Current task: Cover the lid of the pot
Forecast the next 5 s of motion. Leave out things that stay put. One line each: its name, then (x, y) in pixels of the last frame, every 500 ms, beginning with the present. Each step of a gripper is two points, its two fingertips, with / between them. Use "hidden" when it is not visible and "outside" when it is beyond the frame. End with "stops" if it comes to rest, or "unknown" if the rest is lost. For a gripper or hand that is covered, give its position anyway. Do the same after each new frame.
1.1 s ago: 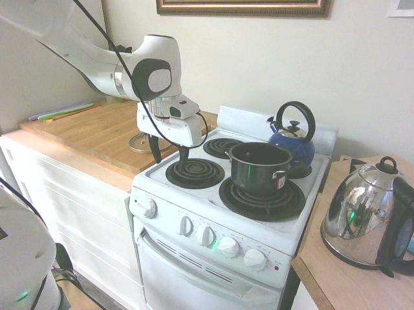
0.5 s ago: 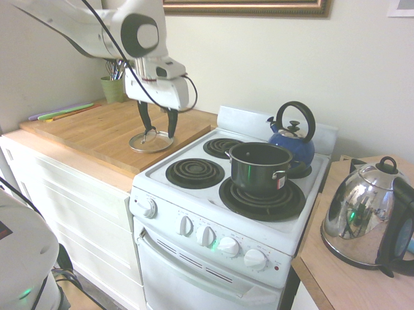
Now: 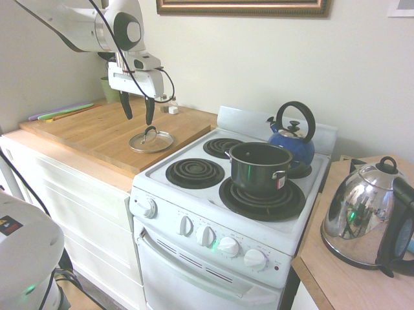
glass pot lid: (151, 140) (151, 140) (151, 140) (151, 140) (151, 140) (151, 140) (151, 140) (151, 139) (165, 110) (207, 113) (248, 123)
robot gripper: (130, 119)/(149, 125) (136, 126)/(154, 131) (140, 128)/(157, 133) (143, 130)/(160, 134) (142, 132)/(158, 137) (144, 133)/(156, 136) (146, 135)/(153, 137) (147, 134)/(152, 136) (162, 103)/(167, 105) (203, 104)/(209, 107) (243, 113)/(250, 116)

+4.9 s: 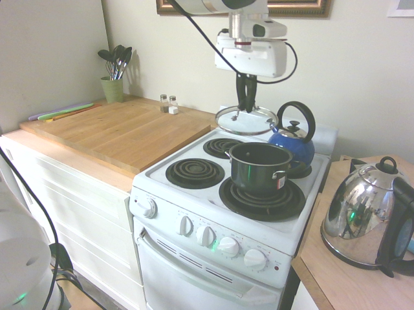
glass pot lid: (246, 119) (256, 147) (258, 150) stops
robot gripper: (242, 110)/(249, 112) (252, 137)/(259, 140) (255, 140)/(262, 143) (256, 140)/(263, 144) (256, 143)/(263, 146) stops

